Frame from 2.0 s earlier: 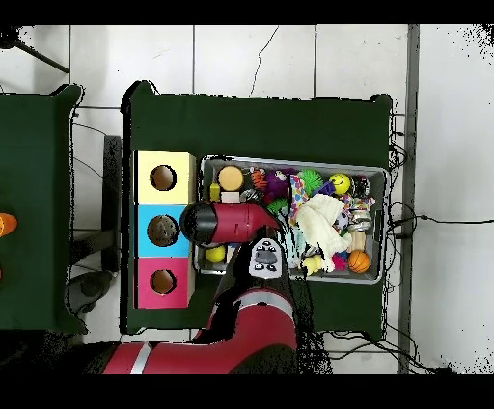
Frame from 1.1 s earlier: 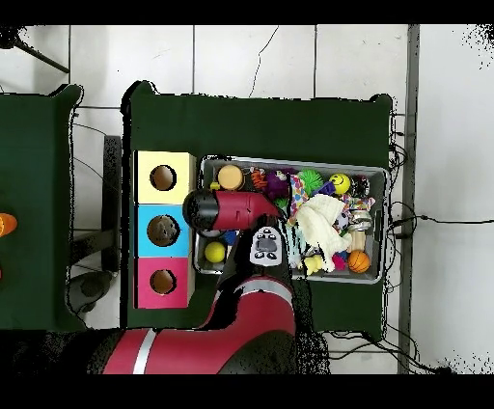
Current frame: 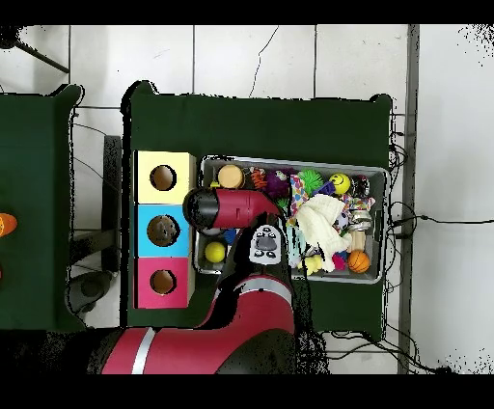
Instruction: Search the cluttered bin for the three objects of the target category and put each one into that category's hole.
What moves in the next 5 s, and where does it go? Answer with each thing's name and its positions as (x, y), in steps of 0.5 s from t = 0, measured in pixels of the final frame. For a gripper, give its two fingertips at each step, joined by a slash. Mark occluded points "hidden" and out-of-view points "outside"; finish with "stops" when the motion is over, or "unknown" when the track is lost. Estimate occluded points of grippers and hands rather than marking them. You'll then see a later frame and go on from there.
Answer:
tan wooden cylinder: (230, 177) (234, 178) (237, 179) stops
gripper: (221, 213)/(231, 213) (223, 214)/(228, 214) (226, 219)/(226, 219) (226, 221)/(226, 221) (226, 220)/(238, 220) (227, 220)/(241, 220) (228, 219)/(242, 219) (229, 218)/(242, 218) (229, 218)/(242, 218) (225, 217)/(238, 216) (225, 217)/(238, 216)

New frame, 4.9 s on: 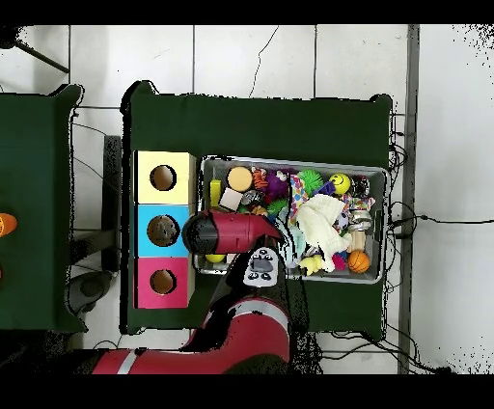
gripper: (225, 217)/(238, 216) (225, 217)/(235, 216) (230, 216)/(230, 216) (229, 218)/(229, 218) (227, 247)/(227, 247) (229, 249)/(230, 249) (222, 248)/(237, 248) (212, 230)/(226, 230) (211, 226)/(225, 226) (211, 222)/(225, 223) (213, 197)/(227, 197)

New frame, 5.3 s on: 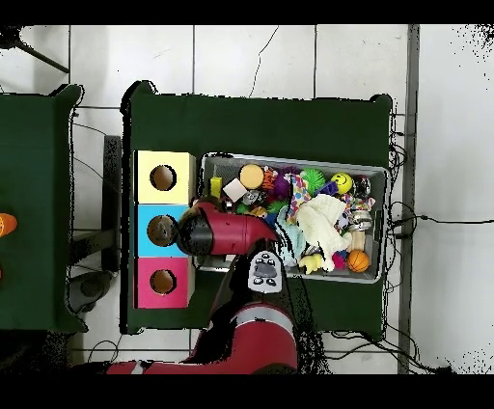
gripper: (213, 197)/(228, 197) (214, 198)/(228, 198) (214, 198)/(228, 198) (216, 207)/(230, 208) (232, 235)/(246, 235) (237, 237)/(250, 237) (239, 239)/(239, 239) (247, 239)/(247, 239) (286, 258)/(286, 258) (315, 253)/(315, 253) (297, 233)/(297, 233)

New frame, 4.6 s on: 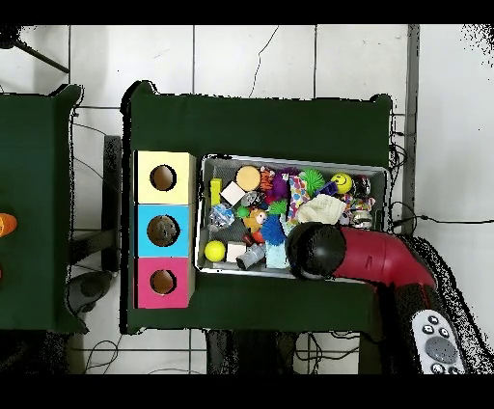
light blue cloth: (284, 244) (284, 244) (284, 245) (284, 245) (285, 245) (292, 243) stops
gripper: (313, 250)/(313, 250) (293, 233)/(293, 233) (282, 231)/(295, 231) (284, 226)/(299, 226) (265, 227)/(280, 226) (209, 240)/(224, 238) (204, 244)/(218, 242) (207, 243)/(221, 241) (218, 241)/(232, 240) (227, 239)/(241, 239) (223, 236)/(236, 236)

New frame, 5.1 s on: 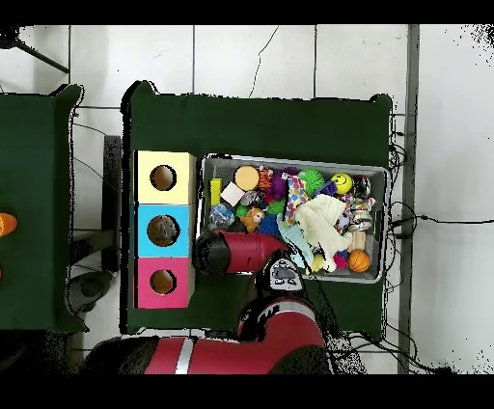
gripper: (223, 237)/(236, 236) (223, 237)/(236, 236) (218, 239)/(232, 239) (218, 240)/(232, 240) (220, 223)/(235, 222) (225, 219)/(240, 219) (226, 226)/(240, 226) stops

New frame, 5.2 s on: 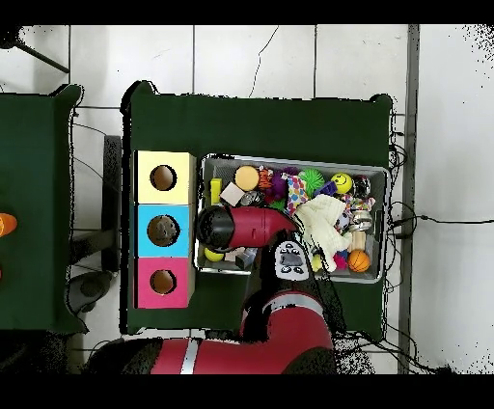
gripper: (225, 225)/(239, 225) (225, 225)/(239, 225) (225, 225)/(239, 225) (225, 224)/(239, 224) (225, 224)/(239, 224) (213, 228)/(227, 227) (213, 229)/(227, 228) (218, 222)/(232, 222) (217, 221)/(231, 221) (220, 215)/(234, 215) (232, 203)/(246, 204)

